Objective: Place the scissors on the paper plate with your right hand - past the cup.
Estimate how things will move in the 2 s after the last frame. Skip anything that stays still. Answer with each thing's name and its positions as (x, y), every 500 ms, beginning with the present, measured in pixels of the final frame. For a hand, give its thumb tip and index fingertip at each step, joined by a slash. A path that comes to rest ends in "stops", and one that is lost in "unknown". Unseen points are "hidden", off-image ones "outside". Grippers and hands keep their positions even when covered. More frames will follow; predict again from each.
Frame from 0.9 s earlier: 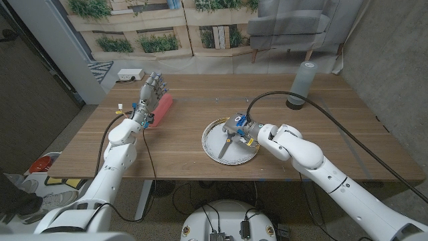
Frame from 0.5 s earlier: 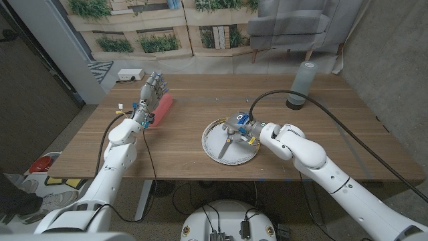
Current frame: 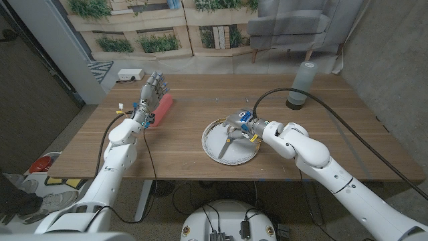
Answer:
right robot hand: (227, 135)/(223, 125) (222, 130)/(224, 122) (221, 127)/(225, 118) (222, 123)/(224, 114) (223, 120)/(224, 110)

